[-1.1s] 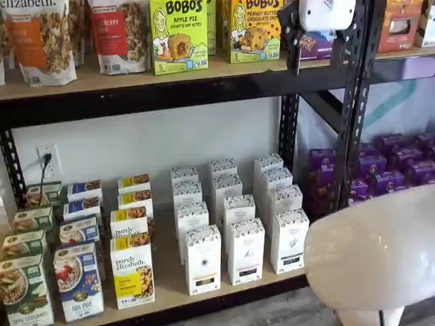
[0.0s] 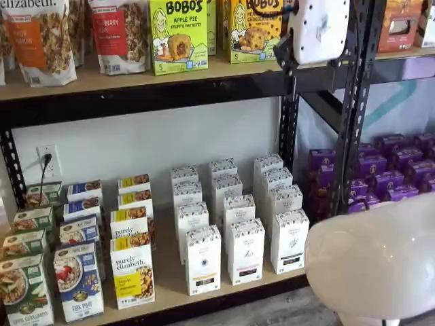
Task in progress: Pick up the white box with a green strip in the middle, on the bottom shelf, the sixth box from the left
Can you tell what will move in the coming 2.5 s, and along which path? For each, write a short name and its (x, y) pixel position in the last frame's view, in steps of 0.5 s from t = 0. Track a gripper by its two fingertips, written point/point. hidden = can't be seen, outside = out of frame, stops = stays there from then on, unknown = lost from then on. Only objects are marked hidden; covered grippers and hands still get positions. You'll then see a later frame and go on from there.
black two-finger gripper: (293, 101)/(332, 94) (290, 145)/(325, 138) (287, 194)/(318, 186) (284, 223)/(313, 217) (279, 242)/(309, 236) (274, 246)/(304, 240)

